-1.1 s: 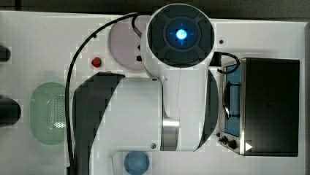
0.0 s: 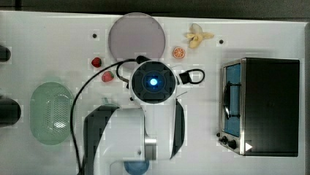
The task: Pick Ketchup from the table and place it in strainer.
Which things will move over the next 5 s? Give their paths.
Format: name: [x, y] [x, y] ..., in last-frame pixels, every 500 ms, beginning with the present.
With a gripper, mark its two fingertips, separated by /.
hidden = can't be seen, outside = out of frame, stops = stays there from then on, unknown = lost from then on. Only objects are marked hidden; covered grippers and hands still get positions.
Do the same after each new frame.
red ketchup bottle: hidden [143, 101] [143, 101] [144, 99] [144, 96] [144, 92] [128, 90] [101, 97] [58, 104] [54, 108] hidden
gripper: [164, 101]/[139, 90] [161, 99]/[139, 100] [158, 93]/[137, 97] [155, 104]/[137, 107] [152, 103]/[139, 105] [156, 98]/[142, 101] [147, 92]/[130, 95] [109, 106]/[92, 108] [65, 114]/[48, 115] [57, 117]/[42, 115] [64, 118]/[41, 114]

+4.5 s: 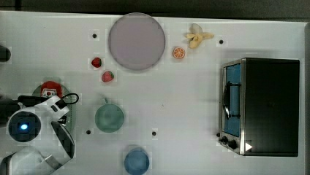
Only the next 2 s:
red ketchup bottle: [54, 108] hidden hidden hidden [59, 113]
gripper: [57, 117]/[41, 115] [64, 118]/[41, 114] [69, 106]/[44, 102] [121, 92]/[97, 78] [174, 111]/[153, 86]

